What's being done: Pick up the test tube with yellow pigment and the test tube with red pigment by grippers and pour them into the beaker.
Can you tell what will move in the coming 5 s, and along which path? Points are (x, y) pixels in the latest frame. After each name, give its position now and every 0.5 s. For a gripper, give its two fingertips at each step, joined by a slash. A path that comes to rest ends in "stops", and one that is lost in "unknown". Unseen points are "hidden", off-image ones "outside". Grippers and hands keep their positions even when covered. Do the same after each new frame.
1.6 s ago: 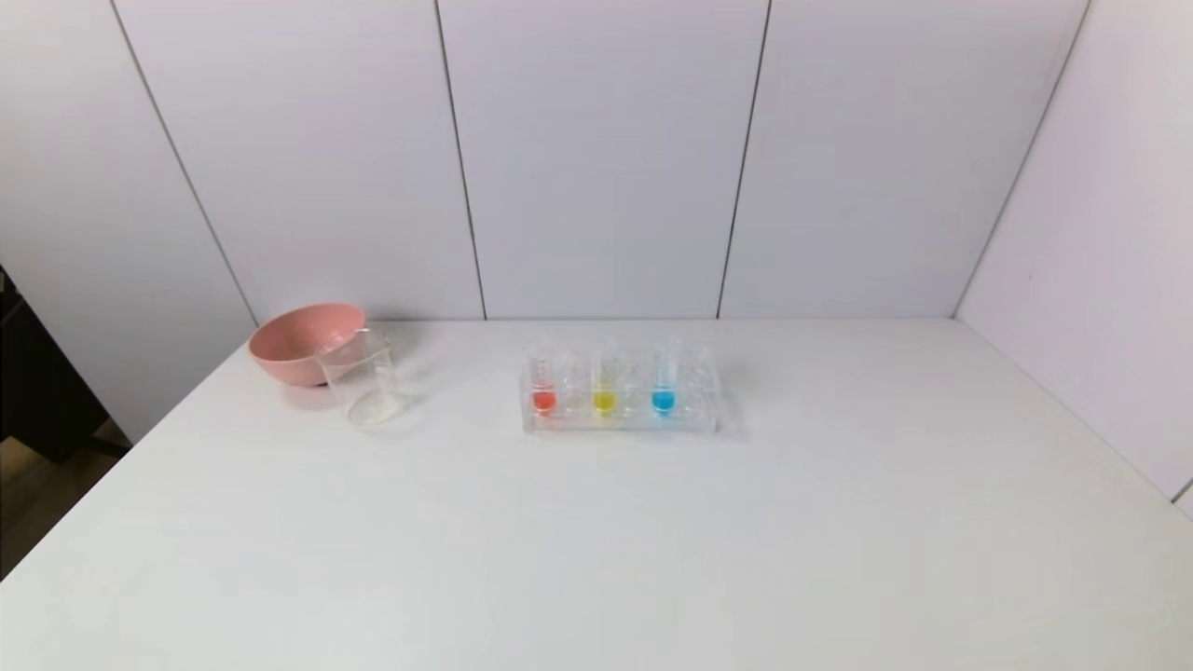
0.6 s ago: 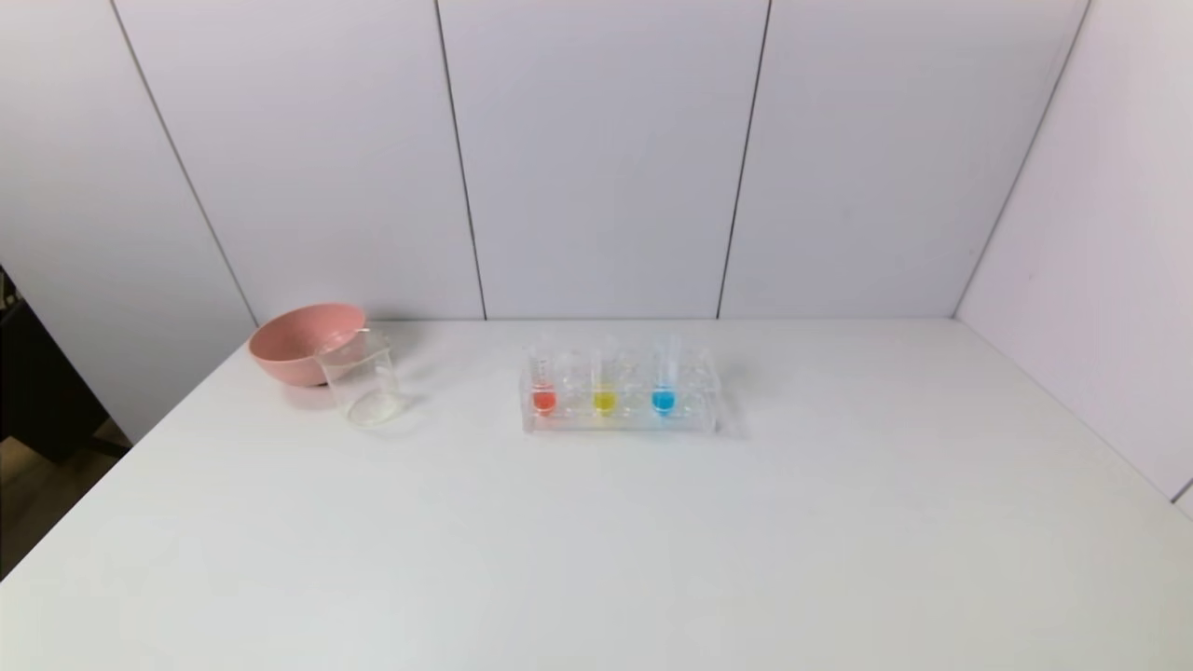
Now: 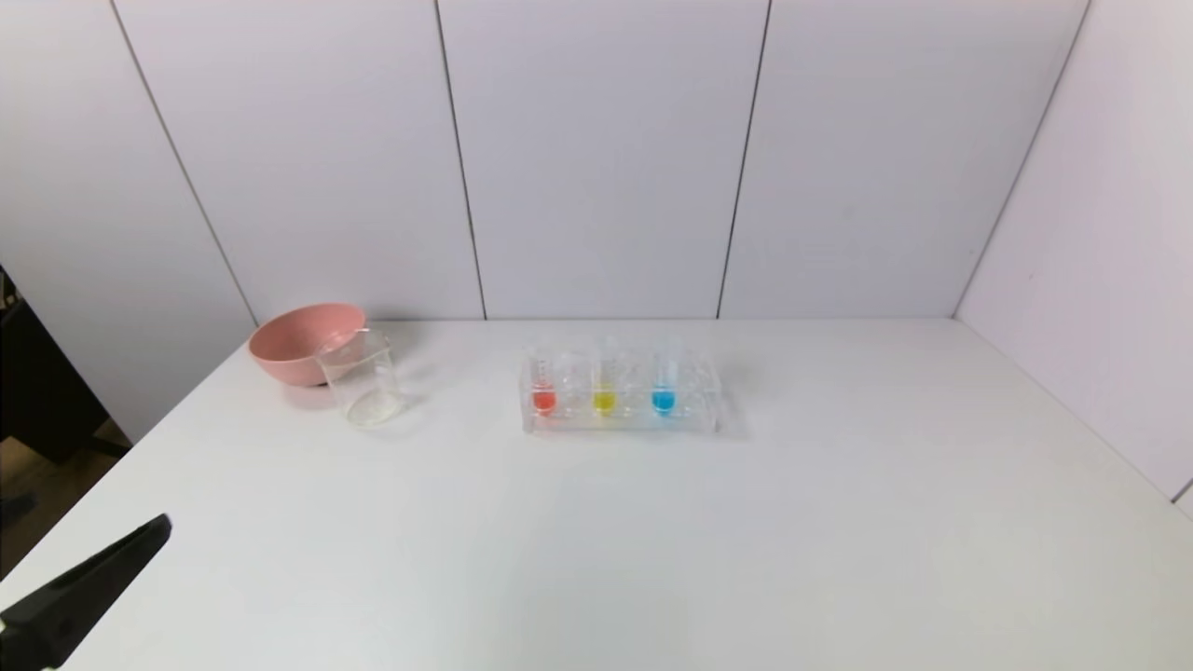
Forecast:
test tube with red pigment: (542, 378) (542, 378) (542, 378) hidden hidden hidden hidden hidden hidden hidden (306, 339)
robot's left gripper: (45, 496)/(166, 512) (346, 402)/(438, 426) (462, 380)/(556, 386) (493, 374)/(577, 376) (493, 361)/(572, 362) (520, 357)/(555, 358) (532, 350)/(550, 350) (533, 336)/(551, 337) (524, 295)/(544, 297) (394, 298)/(414, 301) (255, 306)/(274, 308)

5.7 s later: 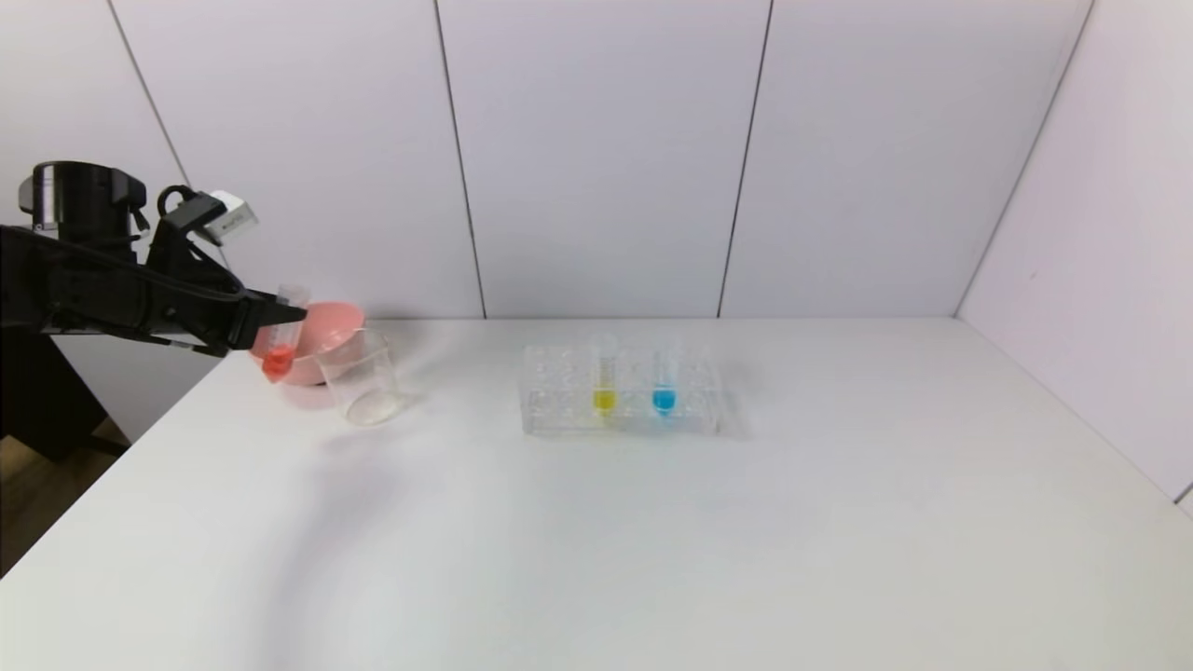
test tube with red pigment: (285, 334) (278, 341) (257, 342) (269, 352) (274, 350) (278, 358) (275, 354) (273, 350) stops
robot's left gripper: (282, 304)/(294, 311) (280, 309)/(290, 319) (267, 314)/(275, 325) (284, 327)/(290, 340) (296, 326)/(303, 340) (299, 335)/(304, 350) (293, 329)/(298, 344) (298, 322)/(302, 338) (289, 323)/(292, 340) stops

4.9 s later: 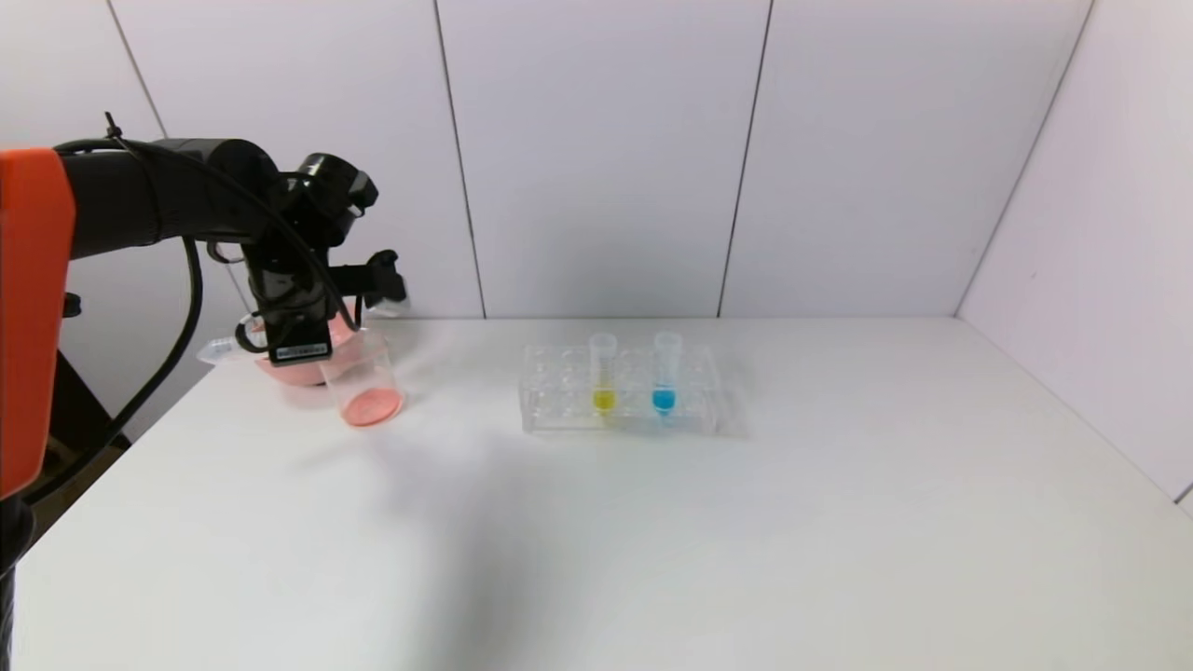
test tube with red pigment: (272, 347) (257, 338) (258, 340) (225, 285) (253, 283) (279, 298) (304, 315) (307, 345) stops
robot's left gripper: (295, 327)/(298, 344) (278, 313)/(286, 328) (257, 311)/(275, 316) (204, 262)/(226, 261) (217, 248)/(237, 244) (276, 263)/(293, 260) (275, 276)/(314, 269) (254, 275)/(334, 263) (285, 285)/(360, 283) (385, 330)/(461, 350) (485, 389)/(582, 422)

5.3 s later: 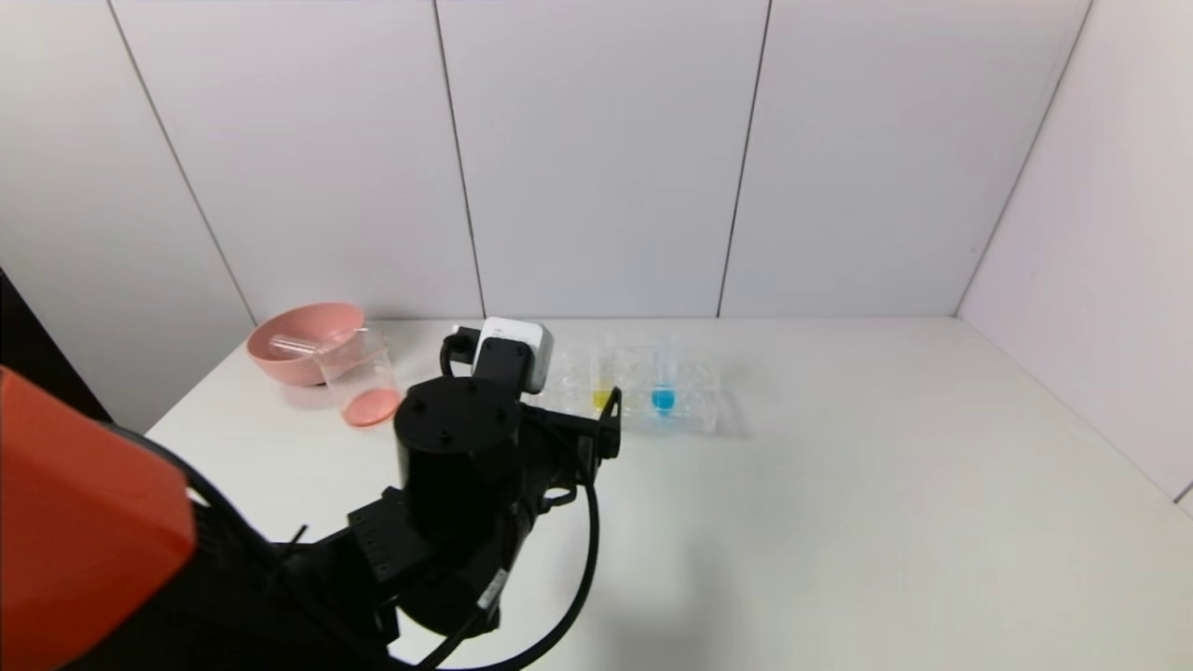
test tube with yellow pigment: (604, 378) hidden hidden hidden hidden hidden hidden hidden hidden hidden (354, 334)
robot's left gripper: (509, 375)/(608, 393) (553, 367)/(645, 373) (552, 343)/(635, 346) (562, 337)/(640, 340) (559, 338)/(636, 341) (567, 345)/(628, 348) (591, 348)/(610, 349) (593, 343)/(613, 344) (598, 288)/(620, 289) (575, 307)/(598, 310) (415, 306)/(435, 310)

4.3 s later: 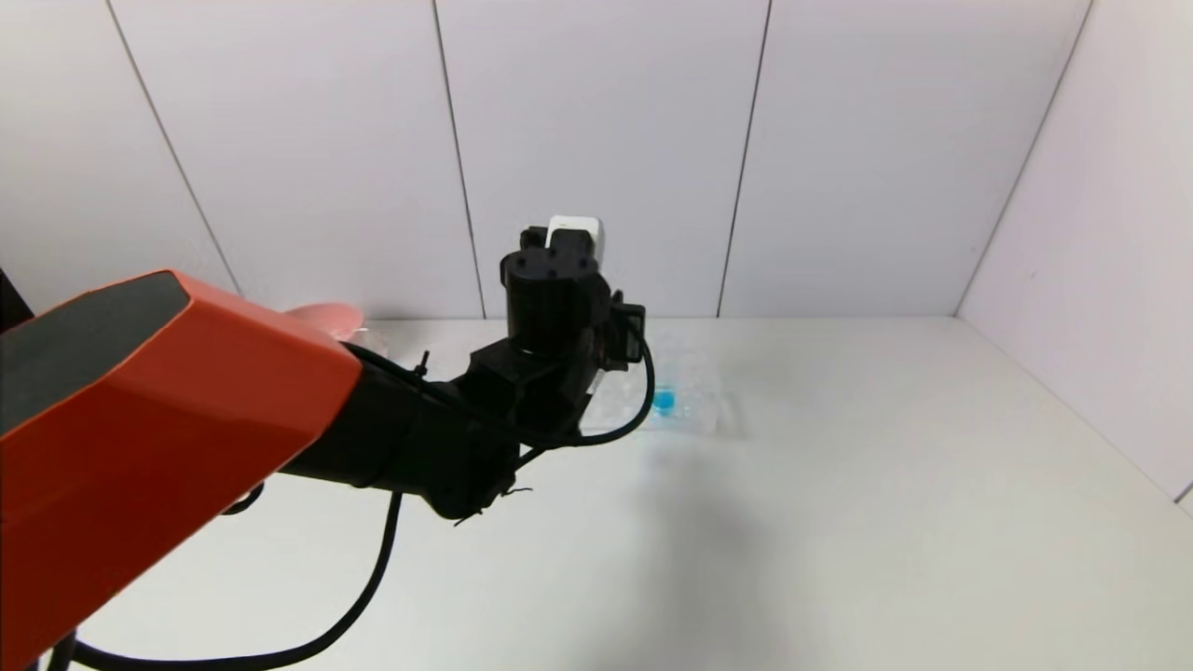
test tube with yellow pigment: hidden hidden (302, 343) (253, 339) (268, 334) (263, 331) (260, 332) (259, 333) (259, 335) stops
robot's left gripper: (590, 290)/(613, 291) (476, 310)/(498, 314) (316, 313)/(335, 317) (268, 307)/(286, 313) (292, 312)/(305, 322) (288, 315)/(301, 326) (289, 314)/(300, 326) (281, 315)/(291, 329) (283, 319)/(292, 335) (279, 322)/(285, 341) (278, 331)/(284, 350)

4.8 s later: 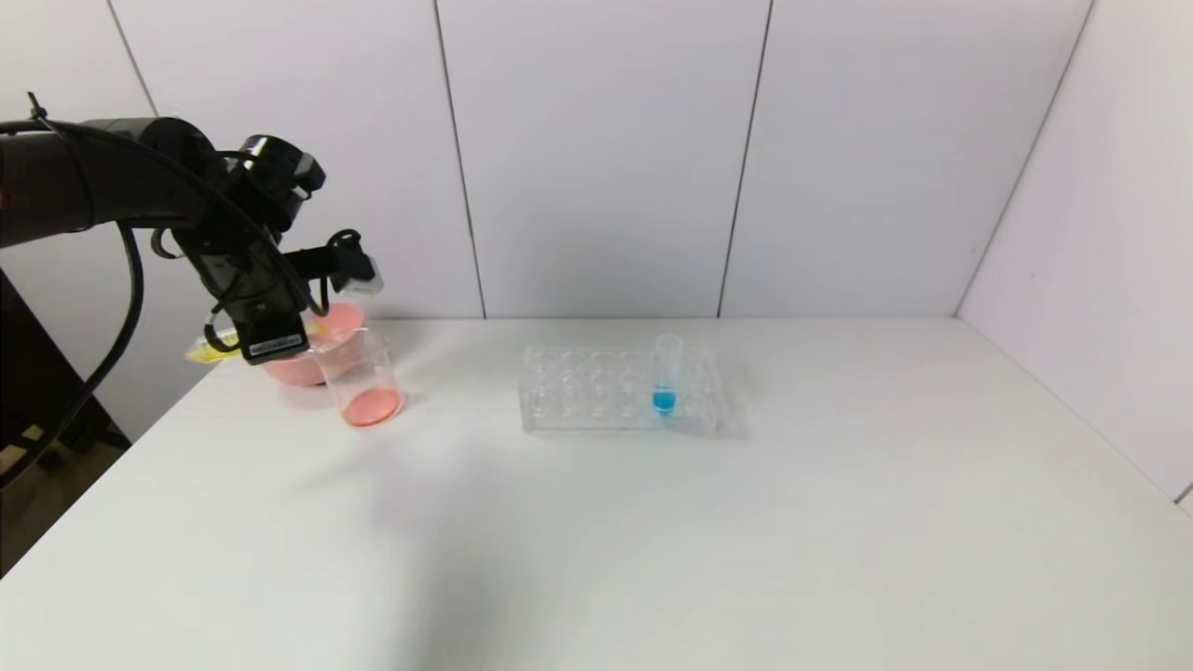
test tube with yellow pigment: (259, 343) (261, 343) (264, 343) (265, 344) (250, 335) (227, 312) (218, 277) (244, 268) (285, 280) (307, 305) (329, 333)
robot's left gripper: (277, 327)/(283, 346) (283, 332)/(290, 351) (286, 337)/(291, 356) (282, 339)/(285, 359) (256, 324)/(266, 342) (245, 289)/(269, 296) (218, 265)/(245, 263) (214, 241)/(240, 236) (265, 256)/(286, 252) (267, 274)/(298, 269) (234, 259)/(312, 244)

